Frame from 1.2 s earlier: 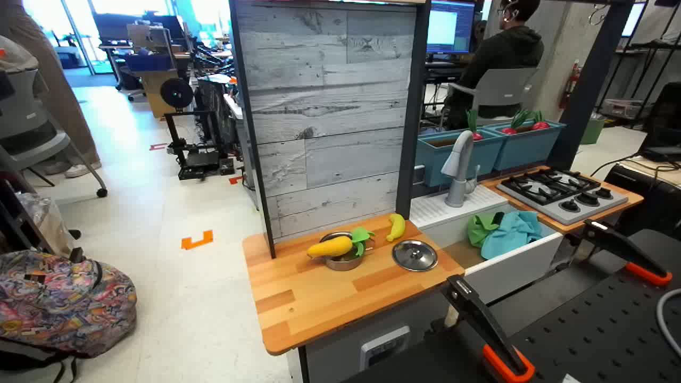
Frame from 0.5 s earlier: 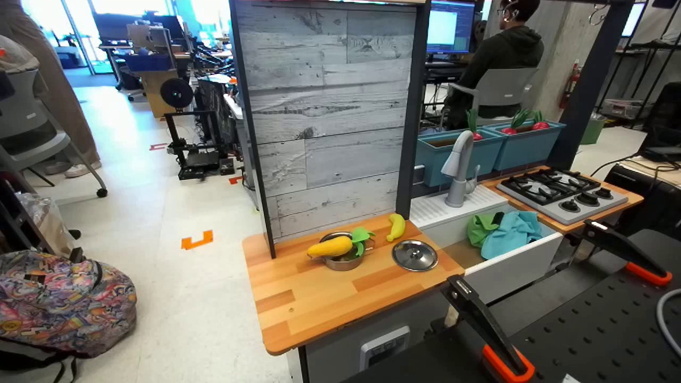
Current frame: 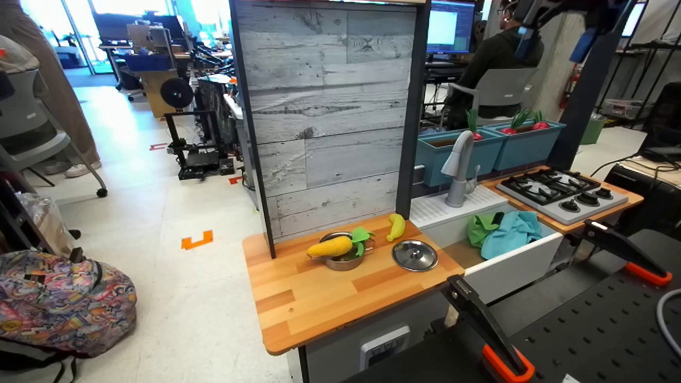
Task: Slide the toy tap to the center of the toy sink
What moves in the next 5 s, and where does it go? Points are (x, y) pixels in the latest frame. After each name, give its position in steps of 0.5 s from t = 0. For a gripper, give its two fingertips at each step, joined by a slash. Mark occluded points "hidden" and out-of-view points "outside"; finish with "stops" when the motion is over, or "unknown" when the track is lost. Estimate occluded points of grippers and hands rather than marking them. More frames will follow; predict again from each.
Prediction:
grey toy tap: (459, 168) (459, 168) (459, 168) (459, 168) (459, 168) (459, 168) (462, 169) (467, 169) stops
gripper: (573, 62)/(523, 59) (496, 117)/(454, 110) (480, 138)/(443, 129) (477, 147)/(441, 138) (468, 153)/(443, 147) (458, 152)/(455, 152) (468, 154)/(465, 153) (483, 155)/(480, 154) (498, 155)/(495, 155) (513, 154)/(497, 155) (550, 139)/(518, 147)

